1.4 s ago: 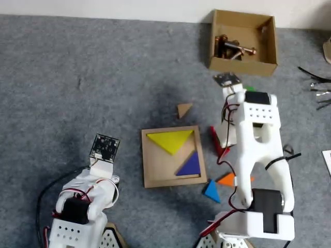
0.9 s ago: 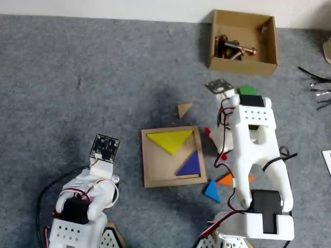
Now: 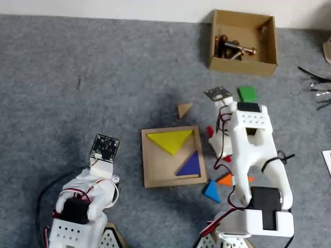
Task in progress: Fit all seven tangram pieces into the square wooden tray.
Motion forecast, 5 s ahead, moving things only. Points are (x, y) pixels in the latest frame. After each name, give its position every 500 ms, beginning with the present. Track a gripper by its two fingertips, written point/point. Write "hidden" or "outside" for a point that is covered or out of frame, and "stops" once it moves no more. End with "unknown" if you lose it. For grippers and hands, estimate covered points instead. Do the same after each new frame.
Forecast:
red triangle: (223, 143) (205, 133) (188, 124) (176, 122) (173, 133) (169, 143) (168, 151) (171, 151) (179, 160) (181, 168) (176, 168)
right gripper: (219, 146)/(227, 141) (202, 138)/(210, 133) (186, 130)/(194, 124) (175, 129)/(182, 124) (172, 140)/(179, 135) (169, 151)/(177, 146) (168, 158)/(175, 153) (170, 158)/(178, 153) (172, 160)/(182, 155) (172, 162)/(184, 156) (173, 160)/(185, 153)

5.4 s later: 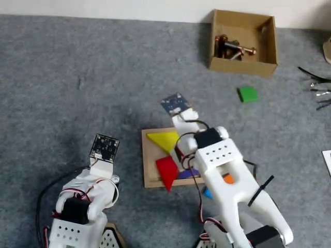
left gripper: (97, 182)/(103, 183) (97, 182)/(103, 183) (97, 182)/(103, 183) (97, 182)/(103, 183) (97, 182)/(103, 183) (97, 182)/(103, 183) (98, 182)/(104, 184) (99, 183)/(105, 184) (99, 183)/(105, 184) (99, 183)/(105, 184) (94, 173)/(99, 175)
right gripper: (178, 154)/(190, 148) (181, 156)/(191, 150) (176, 171)/(184, 159) (171, 180)/(175, 162) (172, 181)/(173, 163) (173, 181)/(173, 164) (172, 182)/(173, 165) (171, 180)/(172, 164) (172, 181)/(174, 164) (183, 169)/(192, 158) (203, 176)/(214, 169)

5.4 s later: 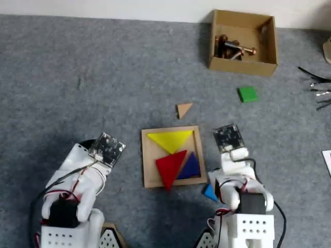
red triangle: (170, 167) (170, 167) (170, 167) (170, 167) (170, 167) (170, 166) (169, 165) hidden (165, 162) stops
left gripper: (89, 164)/(95, 168) (118, 152)/(123, 158) (142, 161)/(144, 168) (160, 167)/(161, 175) (162, 171)/(162, 182) (161, 173)/(160, 184) (158, 166)/(158, 176) (154, 156)/(156, 166) (153, 155)/(155, 164) (154, 158)/(158, 167) (152, 158)/(155, 167)
right gripper: (218, 181)/(232, 178) (228, 184)/(242, 184) (230, 184)/(244, 184) stops

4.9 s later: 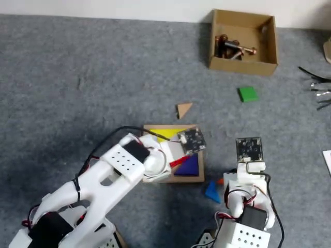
red triangle: (166, 162) (166, 161) (165, 161) (167, 158) (168, 155) (173, 151) (179, 144) (183, 139) (182, 137) (180, 137) (178, 137)
square wooden tray: (173, 153) (172, 154) (172, 154) (174, 153) (176, 152) (180, 148) (188, 143) (191, 140) stops
yellow triangle: (172, 137) (172, 137) (172, 137) (174, 136) (176, 135) (183, 131) (193, 128) (199, 126) stops
purple triangle: (189, 167) (189, 168) (189, 168) (190, 169) (192, 167) (194, 165) (197, 161) stops
small tan triangle: (183, 110) (183, 110) (183, 110) (183, 110) (183, 110) (184, 109) (187, 106) (190, 105) stops
left gripper: (152, 158)/(156, 166) (150, 159)/(154, 167) (148, 160)/(152, 168) (148, 158)/(152, 166) (149, 156)/(153, 164) (151, 152)/(155, 160) (157, 143)/(161, 151) (162, 132)/(166, 141) (165, 130)/(169, 139) (169, 133)/(172, 143) (172, 136)/(174, 146)

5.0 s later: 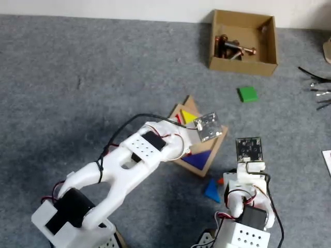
red triangle: (178, 137) (178, 137) (178, 137) (177, 138) (176, 139) (176, 140) (173, 146) (170, 154) stops
square wooden tray: (191, 139) (191, 140) (191, 140) (190, 140) (190, 141) (189, 142) (185, 148) (181, 154) (179, 157) stops
yellow triangle: (199, 126) (199, 126) (198, 126) (198, 126) (197, 127) (196, 127) (192, 133) (189, 139) (187, 141) (187, 141) hidden
purple triangle: (198, 159) (198, 159) (198, 159) (198, 160) (198, 160) (198, 161) (195, 167) (192, 174) stops
left gripper: (172, 136)/(174, 146) (169, 136)/(172, 146) (166, 137)/(170, 146) (164, 138)/(169, 147) (164, 140)/(169, 149) (164, 143)/(169, 151) (162, 148)/(168, 154) (159, 153)/(167, 157) (160, 153)/(168, 156) (163, 147)/(169, 156) (164, 143)/(165, 162)

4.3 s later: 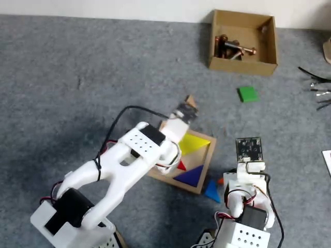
left gripper: (162, 149)/(171, 153) (164, 145)/(167, 160) (165, 141)/(163, 167) (168, 137)/(160, 172) (172, 135)/(158, 172) (173, 136)/(157, 172) (172, 137)/(155, 175) (171, 137)/(158, 173) (172, 137)/(165, 166) stops

